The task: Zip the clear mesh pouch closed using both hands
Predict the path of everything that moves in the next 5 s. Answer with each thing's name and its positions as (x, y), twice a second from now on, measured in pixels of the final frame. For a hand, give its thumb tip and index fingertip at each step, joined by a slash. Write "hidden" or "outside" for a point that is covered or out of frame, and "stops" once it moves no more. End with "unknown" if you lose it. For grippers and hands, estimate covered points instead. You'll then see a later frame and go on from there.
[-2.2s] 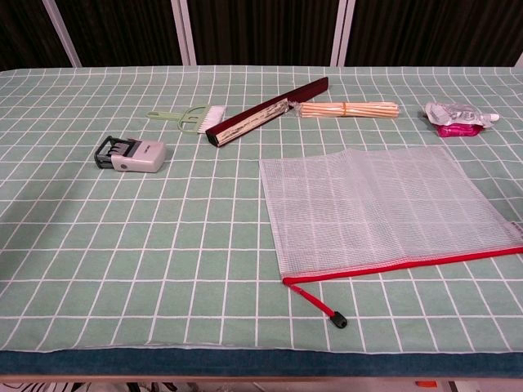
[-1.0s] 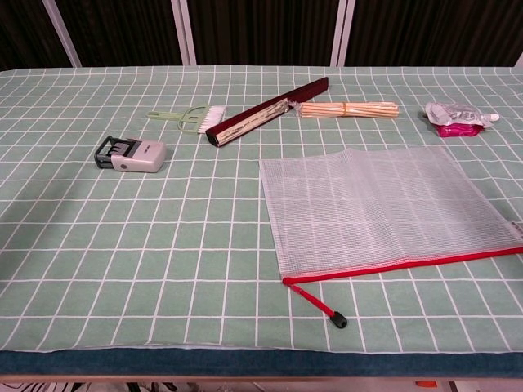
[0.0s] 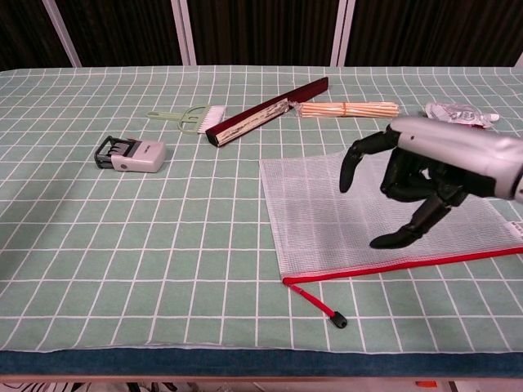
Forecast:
clear mesh pouch with red zipper: (379, 210) (379, 210) (379, 210) (379, 210) (379, 210) (379, 210) (379, 210) (379, 210) (380, 208) (386, 196) (390, 185)
right robot hand: (371, 244)/(343, 190) (331, 275)/(320, 240) (322, 294)/(315, 267) (318, 309)/(312, 287) (312, 311)/(308, 289) (316, 307)/(313, 288) (320, 305)/(318, 294) (320, 293)/(320, 286) (319, 256)/(318, 249) (301, 174)/(300, 169) (280, 101)/(279, 96)

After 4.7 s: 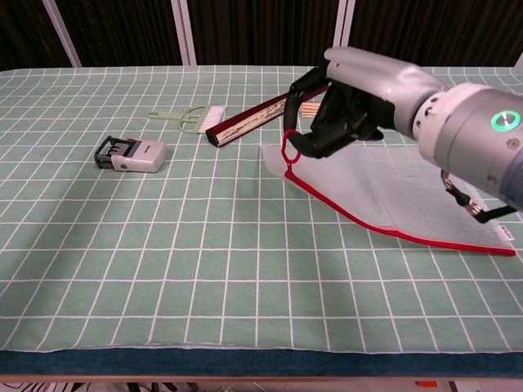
clear mesh pouch with red zipper: (390, 189) (388, 183) (379, 184) (377, 184) (377, 182) (376, 181) (376, 181) (369, 171) (348, 147) (330, 122) (316, 92)
left robot hand: outside outside (163, 91)/(204, 45) (203, 110)/(236, 74) (246, 119)/(268, 96) (268, 116)/(282, 105) (275, 113)/(283, 106) (275, 94)/(281, 86) (280, 62)/(286, 56) (284, 31)/(289, 24) (292, 2)/(297, 1)
right robot hand: (290, 136)/(289, 131) (274, 86)/(274, 80) (265, 68)/(265, 61) (264, 62)/(263, 55) (268, 56)/(267, 49) (272, 54)/(271, 47) (276, 56)/(276, 48) (291, 46)/(293, 38) (324, 53)/(327, 46) (335, 66)/(339, 59) (342, 72)/(347, 64)

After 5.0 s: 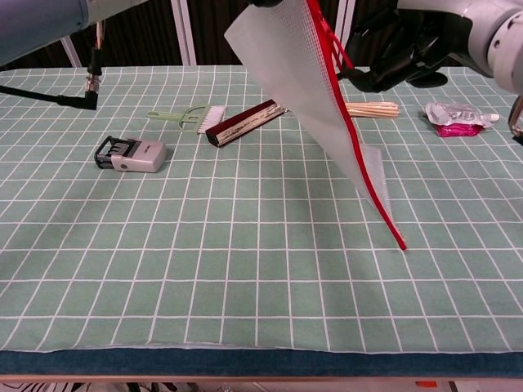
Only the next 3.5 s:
clear mesh pouch with red zipper: (315, 90) (297, 75) (284, 62) (278, 56) (276, 77) (264, 123) (262, 171) (262, 171)
right robot hand: (342, 72)/(347, 64) (392, 65)/(396, 57) (449, 48)/(453, 40) (487, 27)/(491, 18) (492, 33)/(492, 9) (486, 58)/(491, 12) (513, 89)/(521, 45) outside

